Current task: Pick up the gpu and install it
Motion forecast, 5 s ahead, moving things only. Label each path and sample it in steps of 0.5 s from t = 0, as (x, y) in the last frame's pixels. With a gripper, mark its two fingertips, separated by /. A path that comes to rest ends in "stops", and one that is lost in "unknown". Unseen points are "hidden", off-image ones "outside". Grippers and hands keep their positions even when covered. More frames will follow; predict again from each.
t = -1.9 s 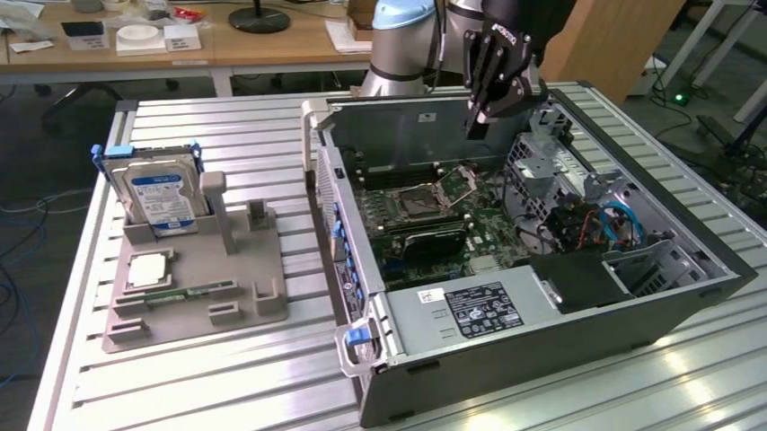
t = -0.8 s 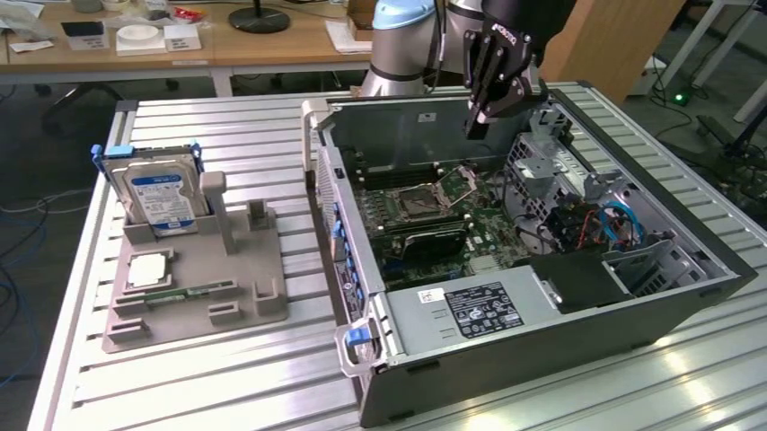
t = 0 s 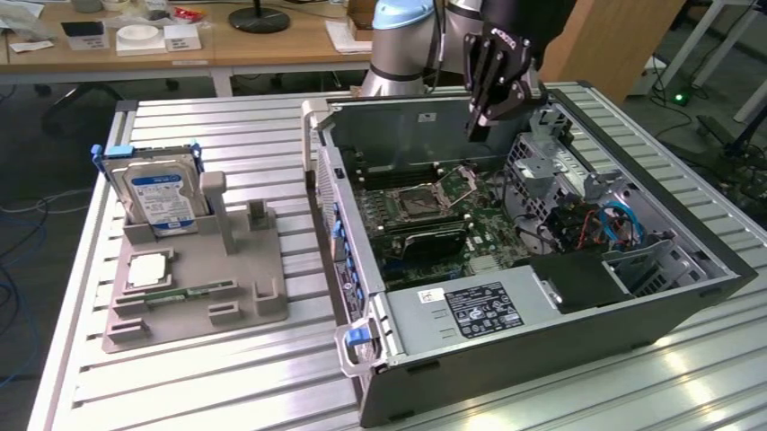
gripper: (473, 140)/(473, 140) (471, 146)/(471, 147) (469, 152)/(469, 152) (469, 152)/(469, 152) (462, 154)/(462, 154) (448, 157)/(448, 157) (438, 164)/(438, 164) (432, 170)/(432, 170) (430, 171)/(430, 172) stops

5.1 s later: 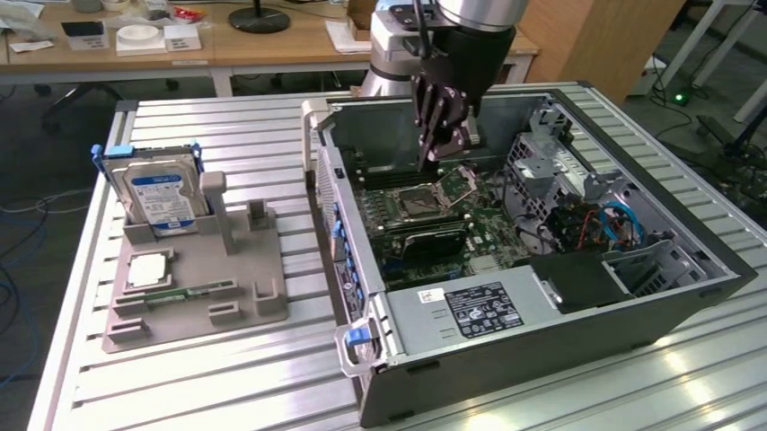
gripper: (425, 171)/(425, 171) (420, 173)/(420, 174) (408, 179)/(408, 179) (405, 187)/(405, 187) (390, 194)/(390, 195) (391, 205)/(391, 205) (390, 211)/(391, 211) (385, 216)/(385, 216) (382, 221)/(382, 222) (371, 227)/(371, 228) (370, 230)/(370, 230)

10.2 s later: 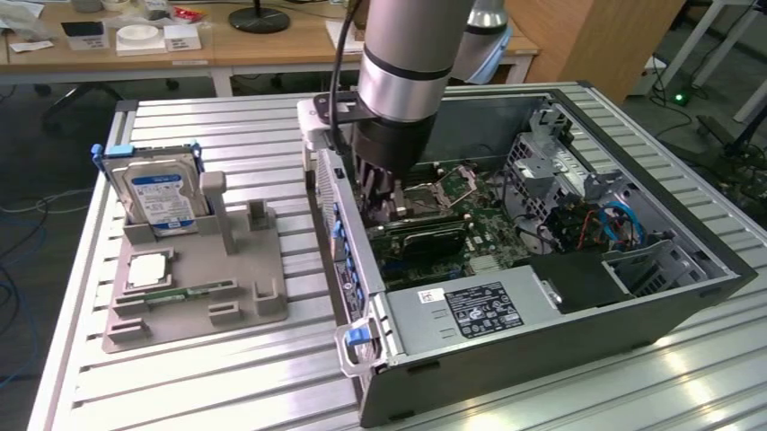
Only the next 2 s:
gripper: (368, 225)/(368, 225) (380, 223)/(380, 223) (390, 222)/(390, 223) (400, 222)/(400, 222) (409, 222)/(409, 222)

